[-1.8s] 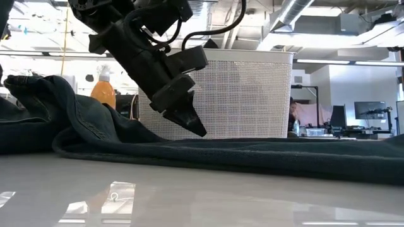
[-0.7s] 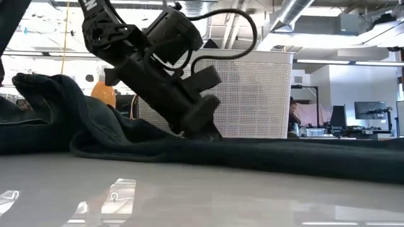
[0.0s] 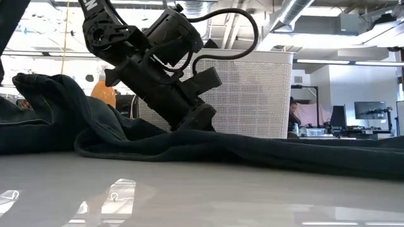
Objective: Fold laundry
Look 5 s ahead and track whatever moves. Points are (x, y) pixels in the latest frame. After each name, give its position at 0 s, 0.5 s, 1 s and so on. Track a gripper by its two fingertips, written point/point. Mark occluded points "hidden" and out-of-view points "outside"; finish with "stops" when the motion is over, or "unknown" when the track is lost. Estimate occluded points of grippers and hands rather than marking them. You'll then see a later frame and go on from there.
blue denim jeans: (173, 139) (170, 143) (168, 146) (167, 148) (167, 148) (167, 148) (167, 148) (170, 144) (206, 124) (206, 112) (196, 107)
robot's left gripper: (212, 167)/(212, 167) (208, 178)/(208, 178) (200, 186)/(200, 186) (202, 183)/(202, 183) (198, 183)/(198, 183) (186, 183)/(186, 183) (183, 177)/(183, 177) (197, 117)/(197, 117) (200, 104)/(200, 104) outside outside

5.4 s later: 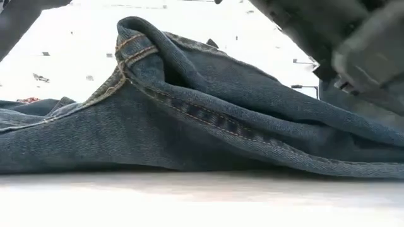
blue denim jeans: (199, 120) (205, 119) (213, 116) (218, 113) (217, 117) (215, 132) (217, 128) (220, 124) (213, 124) (203, 125) (193, 126)
robot's left gripper: outside outside outside (320, 42)/(320, 42) (230, 135)/(230, 135) (318, 169)/(318, 169) (144, 76)/(144, 76) (57, 133)/(57, 133) (75, 25)/(75, 25) (92, 26)/(92, 26) (97, 34)/(97, 34)
robot's right gripper: outside outside outside outside outside outside outside outside outside (28, 12)/(32, 19) outside/(62, 26)

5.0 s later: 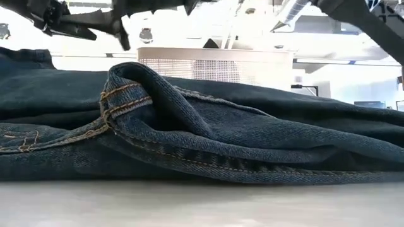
blue denim jeans: (193, 126) (193, 126) (190, 130) (187, 136) (188, 136) (189, 136) (192, 136) (173, 134) (167, 136) (174, 136) (174, 136)
robot's left gripper: (97, 34)/(97, 34) outside outside outside outside outside outside outside outside outside (37, 30)/(37, 30)
robot's right gripper: outside/(62, 26) outside/(216, 2) (252, 86)/(258, 102) (292, 155)/(297, 160) (264, 70)/(269, 85) (233, 159)/(247, 160) (268, 136)/(279, 137) (253, 56)/(255, 71) (294, 167)/(287, 175) (318, 124)/(311, 129) (244, 68)/(242, 85)

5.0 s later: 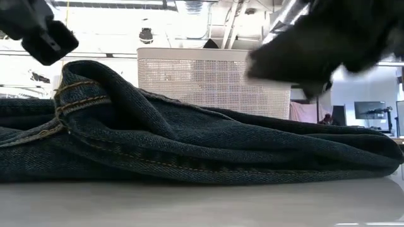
blue denim jeans: (174, 136) (180, 144) (186, 144) (197, 145) (208, 147) (225, 148) (230, 149) (224, 151) (208, 145) (211, 140) (211, 140)
robot's left gripper: (37, 30)/(37, 30) outside outside outside outside outside (44, 79)/(44, 79) outside (5, 63)/(5, 63) (16, 59)/(16, 59) outside
robot's right gripper: (244, 68)/(242, 85) (273, 207)/(270, 204) (324, 121)/(315, 131) (204, 74)/(209, 87) (202, 173)/(213, 172) (293, 159)/(301, 155) (277, 64)/(286, 72) (216, 187)/(226, 184) (210, 189)/(222, 189) (223, 133)/(232, 135) (221, 113)/(230, 118)

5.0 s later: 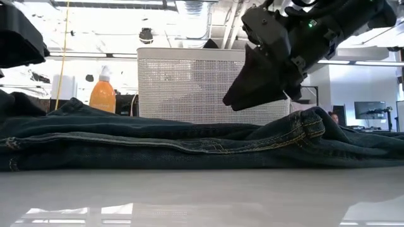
blue denim jeans: (211, 140) (211, 140) (211, 141) (211, 142) (211, 143) (211, 143) (208, 143) (200, 140) (230, 128) (256, 124) (246, 116)
robot's left gripper: outside outside (104, 98)/(104, 98) (94, 145)/(94, 145) (89, 89)/(89, 89) (96, 70)/(96, 70) (97, 61)/(97, 61) (119, 82)/(119, 82) (211, 152)/(211, 152) (344, 124)/(344, 124) (123, 74)/(123, 74)
robot's right gripper: (221, 113)/(230, 118) (220, 154)/(231, 156) (244, 102)/(254, 110) (345, 129)/(362, 133) (349, 159)/(367, 169) (345, 152)/(357, 157) (329, 156)/(341, 162) (319, 134)/(319, 136) outside outside outside

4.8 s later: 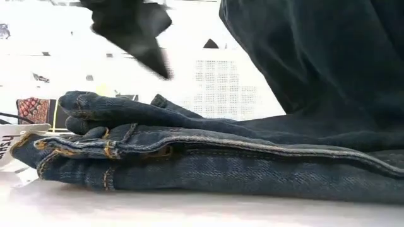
blue denim jeans: (252, 120) (237, 111) (225, 107) (227, 105) (249, 110) (262, 119) (264, 123) (256, 132) (240, 148) (232, 137) (227, 124)
robot's left gripper: (177, 77)/(177, 77) (90, 146)/(90, 146) (101, 137)/(101, 137) (105, 137)/(105, 137) (145, 133)/(145, 133) (94, 63)/(94, 63) (175, 93)/(175, 93) (168, 107)/(168, 107) (145, 120)/(145, 120) (118, 151)/(118, 151) (128, 48)/(128, 48)
robot's right gripper: outside (162, 22)/(165, 26) (121, 50)/(130, 63) outside/(160, 27) (182, 47)/(199, 70) (183, 91)/(197, 105) (192, 102)/(201, 109) (159, 2)/(174, 25) (81, 112)/(116, 118) (147, 160)/(160, 151) outside

